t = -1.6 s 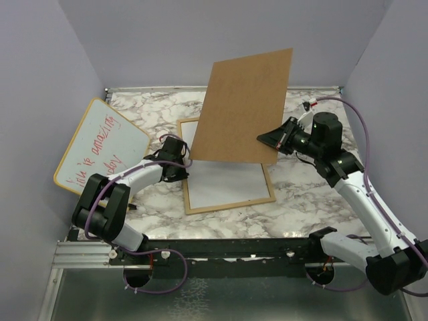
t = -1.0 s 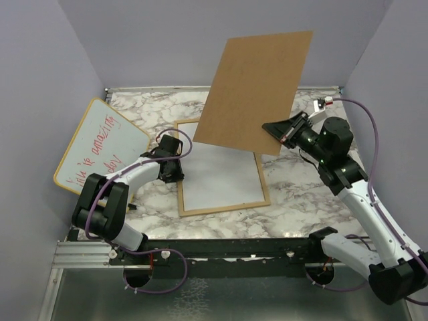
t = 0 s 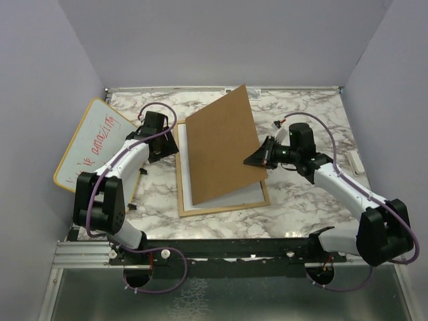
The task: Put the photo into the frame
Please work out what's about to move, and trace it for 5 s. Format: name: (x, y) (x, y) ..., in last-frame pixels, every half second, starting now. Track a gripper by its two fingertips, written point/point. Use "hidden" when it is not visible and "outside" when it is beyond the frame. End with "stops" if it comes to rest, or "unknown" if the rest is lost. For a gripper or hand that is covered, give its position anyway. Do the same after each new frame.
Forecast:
brown backing board: (223, 147) (221, 150) (219, 153) (217, 156) (217, 159) (217, 162) (217, 162) (216, 162) stops
robot's left gripper: (160, 157)/(174, 151) (164, 161)/(173, 157) (169, 164)/(174, 161) (169, 164)/(174, 161) (165, 165)/(173, 161) (162, 164)/(174, 158) (166, 164)/(180, 157) (172, 166)/(184, 160) stops
robot's right gripper: (246, 161)/(246, 161) (243, 168)/(243, 168) (240, 169)/(240, 169) (239, 172)/(243, 176) (241, 175)/(254, 180) (250, 173)/(265, 177) (249, 170)/(262, 173) (248, 169)/(258, 172) (243, 161)/(250, 163) (248, 164)/(257, 167) (244, 163)/(252, 166)

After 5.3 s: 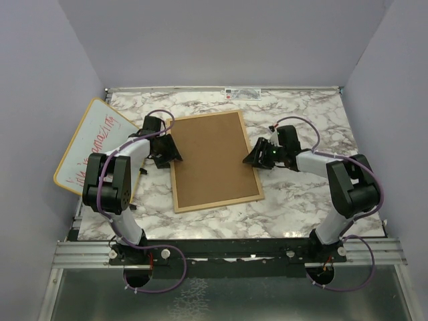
robot's left gripper: (172, 165)/(182, 159) (172, 165)/(182, 159) (172, 165)/(184, 158) (170, 166)/(186, 158) (168, 159)/(185, 150) (171, 154)/(183, 148) (172, 153)/(183, 146) (170, 155)/(185, 148) (161, 173)/(178, 163) (158, 189)/(176, 177) (163, 198)/(180, 184)
robot's right gripper: (243, 161)/(250, 165) (243, 156)/(250, 158) (243, 156)/(253, 157) (248, 147)/(257, 149) (237, 133)/(246, 136) (236, 137)/(243, 139) (237, 155)/(244, 157) (233, 128)/(242, 130) (232, 118)/(242, 118) (232, 121)/(241, 119) (232, 126)/(240, 123)

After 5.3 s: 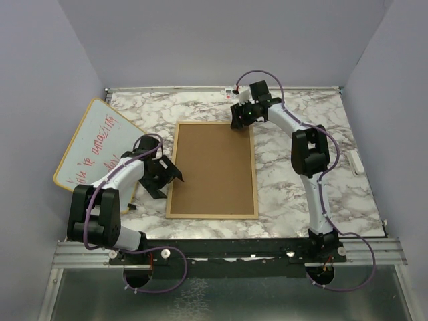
brown backing board: (213, 170) (214, 170) (214, 170) (214, 171) (214, 171) (214, 170) (215, 170) (234, 161) (247, 153) stops
wooden picture frame: (213, 170) (214, 170) (214, 170) (214, 171) (214, 171) (214, 170) (215, 170) (234, 161) (247, 153) stops
robot's left gripper: (168, 195)/(183, 180) (165, 192)/(181, 178) (163, 189)/(180, 177) (161, 187)/(178, 175) (155, 201)/(173, 188) (157, 218)/(176, 203) (168, 218)/(184, 202) (177, 186)/(192, 173) (180, 155)/(194, 145) (174, 152)/(189, 142) (175, 152)/(190, 142)
robot's right gripper: (231, 129)/(238, 125) (232, 126)/(242, 125) (233, 134)/(243, 135) (236, 130)/(247, 132) (236, 111)/(252, 112) (234, 117)/(249, 116) (231, 123)/(243, 121) (245, 144)/(257, 143) (253, 146)/(268, 150) (282, 123)/(297, 130) (284, 129)/(299, 134)

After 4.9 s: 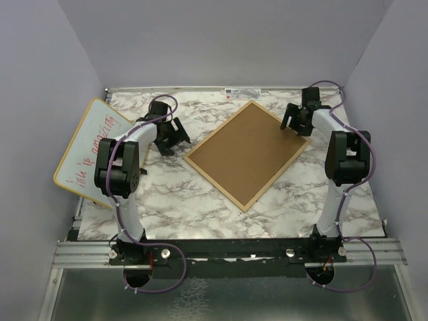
brown backing board: (247, 153) (247, 153) (236, 156) (227, 161) (227, 161) (227, 161) (228, 162) (230, 164) (234, 162) stops
wooden picture frame: (247, 153) (247, 153) (236, 156) (227, 161) (227, 161) (227, 161) (228, 162) (230, 164) (234, 162) stops
robot's left gripper: (175, 152)/(190, 142) (176, 152)/(191, 142) (181, 150)/(196, 140) (179, 146)/(194, 136) (156, 169)/(175, 158) (173, 175)/(188, 164) (173, 174)/(189, 164) (173, 174)/(189, 164) (172, 160)/(191, 152) (179, 120)/(199, 117) (199, 132)/(216, 132)
robot's right gripper: (282, 129)/(298, 134) (283, 130)/(298, 134) (272, 133)/(284, 135) (267, 139)/(278, 141) (266, 138)/(278, 141) (266, 140)/(277, 142) (270, 141)/(277, 143) (275, 142)/(277, 143) (269, 149)/(278, 153) (277, 160)/(284, 167) (280, 164)/(286, 170)

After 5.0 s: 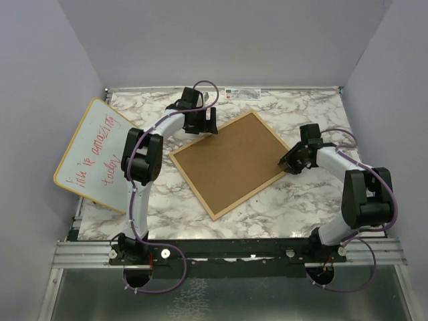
robot's left gripper: (199, 132)/(216, 132) (199, 133)/(215, 133) (201, 123)/(217, 123) (197, 127)/(214, 127) stops
robot's right gripper: (280, 164)/(285, 170) (282, 166)/(282, 166) (285, 160)/(286, 161) (282, 154)/(285, 156) (281, 154)/(284, 156) (278, 143)/(282, 145) (275, 136)/(279, 138) (277, 138)/(278, 139) (277, 139)/(280, 140) (278, 144)/(281, 145) (275, 146)/(279, 147)

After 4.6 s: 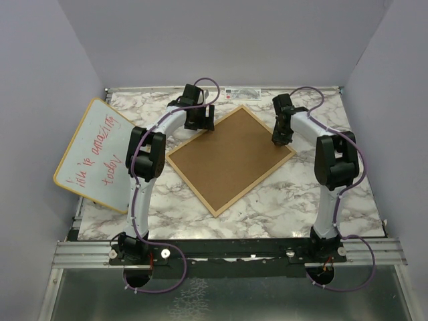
brown backing board: (230, 159) (230, 159) (230, 159) (230, 159) (231, 159) (243, 162) (253, 165) stops
wooden picture frame: (230, 159) (230, 159) (230, 159) (230, 159) (231, 159) (243, 162) (253, 165) stops
robot's left gripper: (197, 129)/(213, 129) (197, 129)/(213, 129) (200, 129)/(216, 129) (189, 129)/(207, 127) (186, 139)/(197, 138) (198, 154)/(200, 153) (207, 167)/(208, 166) (207, 167)/(208, 167) (207, 167)/(208, 167) (206, 169)/(210, 168) (207, 170)/(210, 170)
robot's right gripper: (278, 144)/(281, 145) (275, 146)/(279, 147) (275, 143)/(279, 144) (270, 122)/(279, 125) (259, 137)/(268, 140) (256, 141)/(263, 145) (264, 170)/(271, 173) (271, 185)/(279, 187) (271, 184)/(279, 187) (276, 190)/(285, 194) (273, 193)/(283, 198)

